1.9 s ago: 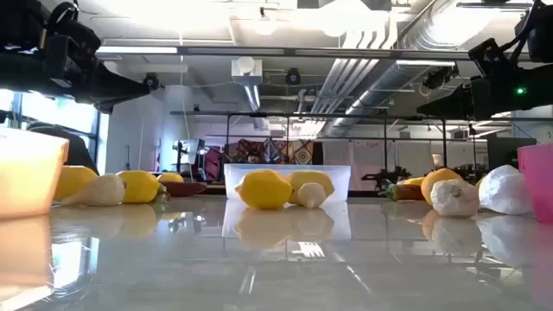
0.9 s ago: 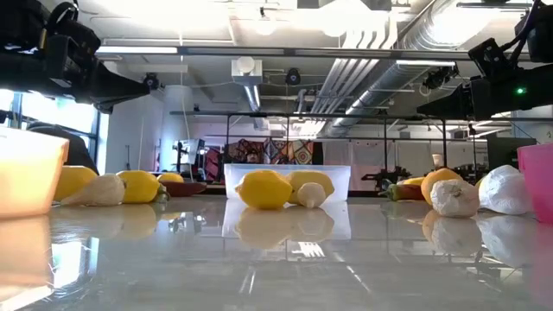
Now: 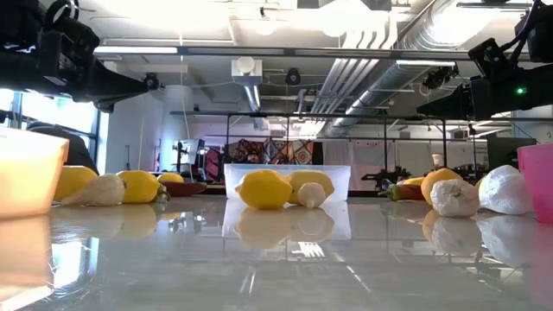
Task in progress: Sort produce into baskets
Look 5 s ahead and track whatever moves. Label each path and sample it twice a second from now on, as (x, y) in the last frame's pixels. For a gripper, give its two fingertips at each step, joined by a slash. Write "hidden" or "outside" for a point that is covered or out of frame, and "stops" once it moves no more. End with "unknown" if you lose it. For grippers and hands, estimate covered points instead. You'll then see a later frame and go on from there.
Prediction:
robot's right gripper: (417, 111)/(417, 111) (417, 111)/(417, 111) (417, 112)/(417, 112) (416, 102)/(416, 102) (407, 81)/(407, 81) (392, 72)/(392, 72) (387, 72)/(387, 72) (385, 101)/(385, 101) (381, 128)/(382, 128) (400, 145)/(404, 146) (458, 138)/(434, 140)

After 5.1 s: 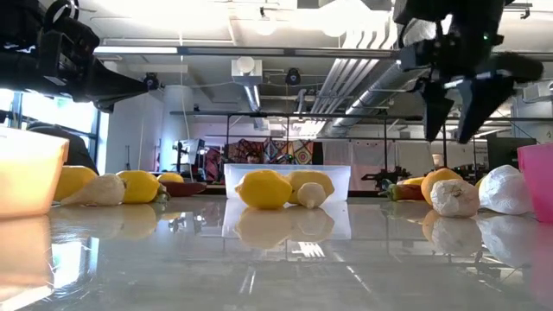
orange-yellow lemon: (442, 187) (418, 168) (394, 148) (369, 135) (341, 148) (318, 161) (319, 171) (320, 182) stops
robot's left gripper: (147, 88)/(147, 88) (147, 88)/(147, 88) (147, 88)/(147, 88) (147, 88)/(147, 88) (147, 88)/(147, 88) (147, 88)/(147, 88) (147, 88)/(147, 88) (147, 87)/(147, 87) (147, 86)/(147, 86) (149, 72)/(149, 72) (161, 100)/(161, 100)
robot's right gripper: (460, 145)/(430, 142) (466, 189)/(425, 179) (443, 190)/(419, 182) (340, 109)/(343, 110) (295, 136)/(308, 140) (312, 160)/(312, 160) (318, 176)/(318, 176) (320, 180)/(320, 177) (319, 162)/(319, 160) (300, 133)/(300, 133) (307, 93)/(308, 93)

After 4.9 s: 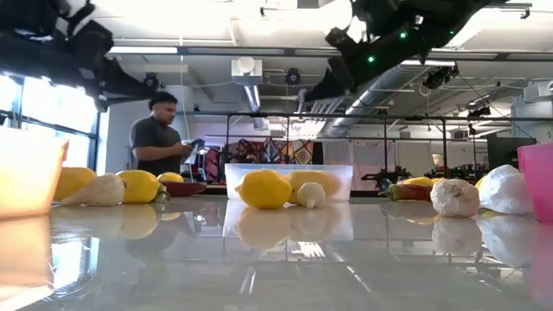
yellow lemon: (170, 182) (170, 182) (170, 182) (170, 182) (170, 182) (170, 182) (170, 182) (172, 175) (176, 158) (231, 136) (273, 136)
robot's left gripper: (157, 96)/(157, 96) (172, 119)/(172, 119) (180, 141)/(185, 139) (161, 164)/(173, 166) (153, 171)/(165, 172) (157, 172)/(169, 172) (156, 183)/(169, 183) (159, 183)/(166, 183) (169, 156)/(174, 157) (230, 123)/(232, 122) (263, 142)/(264, 143)
robot's right gripper: (306, 99)/(306, 99) (309, 93)/(309, 93) (313, 97)/(313, 97) (315, 101)/(315, 101) (313, 99)/(313, 99) (313, 99)/(313, 99) (313, 99)/(313, 99) (313, 98)/(313, 98) (314, 95)/(314, 95) (349, 89)/(349, 89) (356, 85)/(356, 85)

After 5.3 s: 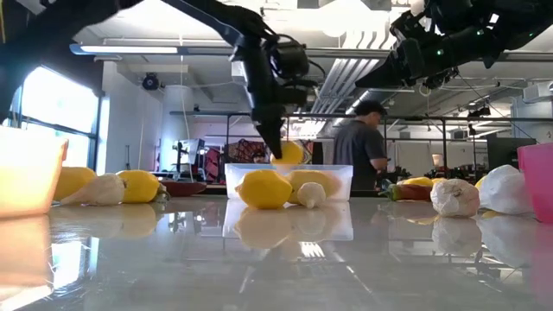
yellow lemon: (288, 155) (285, 165) (282, 175) (280, 183) hidden hidden hidden hidden hidden hidden hidden
pale yellow lemon: (308, 187) (308, 187) (308, 187) (308, 187) (308, 187) (308, 187) (308, 187) (308, 187) (308, 187) (306, 178) (307, 139)
robot's left gripper: (277, 156)/(276, 158) (272, 174)/(270, 176) (274, 174)/(271, 176) (280, 163)/(278, 164) (298, 135)/(299, 135) (271, 118)/(272, 117) (248, 102)/(248, 99) (241, 109)/(240, 106) stops
robot's right gripper: (356, 85)/(356, 85) (356, 86)/(356, 86) (356, 86)/(356, 86) (356, 88)/(356, 88) (357, 90)/(357, 90) (349, 96)/(349, 96) (322, 109)/(320, 112) (306, 154)/(307, 154) (302, 180)/(302, 176) (313, 181)/(312, 179) (312, 134)/(310, 134)

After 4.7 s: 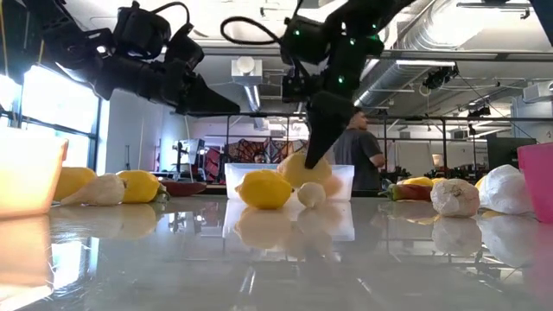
pale yellow lemon: (305, 171) (308, 117) (309, 133) (309, 152) (312, 175) hidden hidden hidden hidden hidden hidden
robot's left gripper: (240, 111)/(239, 110) (241, 108)/(240, 107) (241, 107)/(241, 105) (241, 108)/(241, 106) (241, 108)/(241, 106) (242, 106)/(241, 104) (242, 106)/(241, 104) (242, 103)/(242, 101) (242, 104)/(242, 101) (242, 107)/(241, 104) (205, 129)/(205, 129)
robot's right gripper: (310, 165)/(309, 165) (314, 113)/(313, 112) (314, 116)/(314, 115) (311, 149)/(310, 149) (318, 174)/(317, 173) (325, 179)/(324, 176) (335, 176)/(333, 173) (327, 142)/(327, 141) (298, 127)/(298, 127) (305, 114)/(305, 114) (333, 95)/(333, 95)

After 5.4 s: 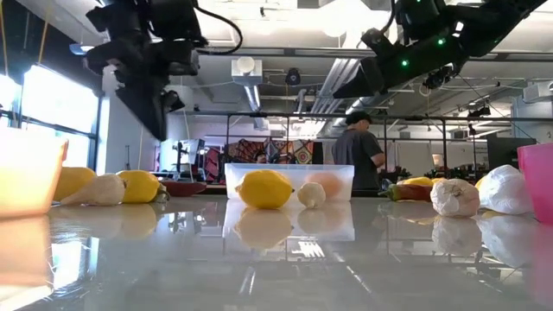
yellow lemon: (137, 187) (137, 187) (136, 187) (142, 180) (213, 144) (255, 147) (261, 164) (266, 174) stops
robot's left gripper: (160, 139)/(157, 138) (146, 159)/(133, 156) (144, 181)/(128, 181) (141, 179)/(129, 179) (234, 121)/(231, 121) (258, 147)/(256, 150) (253, 167)/(253, 170) (266, 168)/(266, 169) stops

